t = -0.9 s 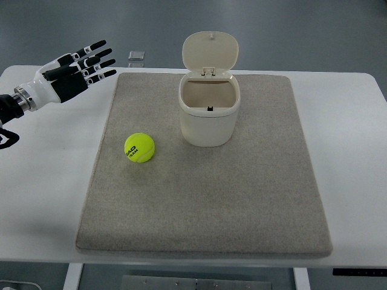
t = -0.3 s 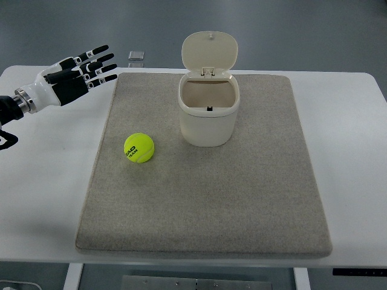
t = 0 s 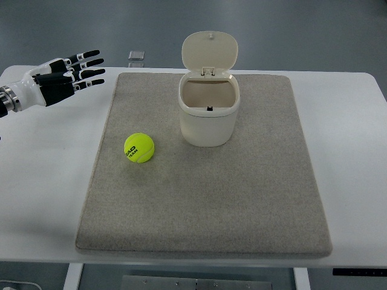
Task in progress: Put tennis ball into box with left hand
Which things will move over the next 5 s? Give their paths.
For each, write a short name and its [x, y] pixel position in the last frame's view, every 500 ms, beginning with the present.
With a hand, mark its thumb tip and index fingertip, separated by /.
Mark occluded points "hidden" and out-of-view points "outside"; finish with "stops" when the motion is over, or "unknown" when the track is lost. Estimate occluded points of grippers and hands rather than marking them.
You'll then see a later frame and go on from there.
yellow tennis ball: [139, 148] [139, 148] [139, 148] [139, 148] [139, 148] [139, 146] [134, 115] [164, 88] [191, 80] [199, 83] [203, 88]
left robot hand: [96, 72]/[99, 52] [92, 105]/[103, 63] [104, 143]/[131, 100] [116, 165]/[153, 126] [129, 172]/[165, 139] [134, 164]/[159, 143] [132, 133]/[155, 114] [160, 106]/[187, 90] [185, 97]/[212, 83] [193, 100]/[220, 86] [192, 102]/[229, 83]

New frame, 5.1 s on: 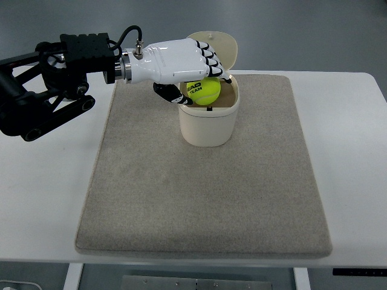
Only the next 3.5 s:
yellow tennis ball: [203, 89] [219, 106] stops
left robot hand: [192, 103]/[230, 82] [170, 106]/[217, 77] [136, 117]/[165, 70] [112, 105]/[128, 58] [93, 77]/[102, 42] [90, 68]/[96, 48] [82, 65]/[90, 53] [74, 54]/[82, 45]

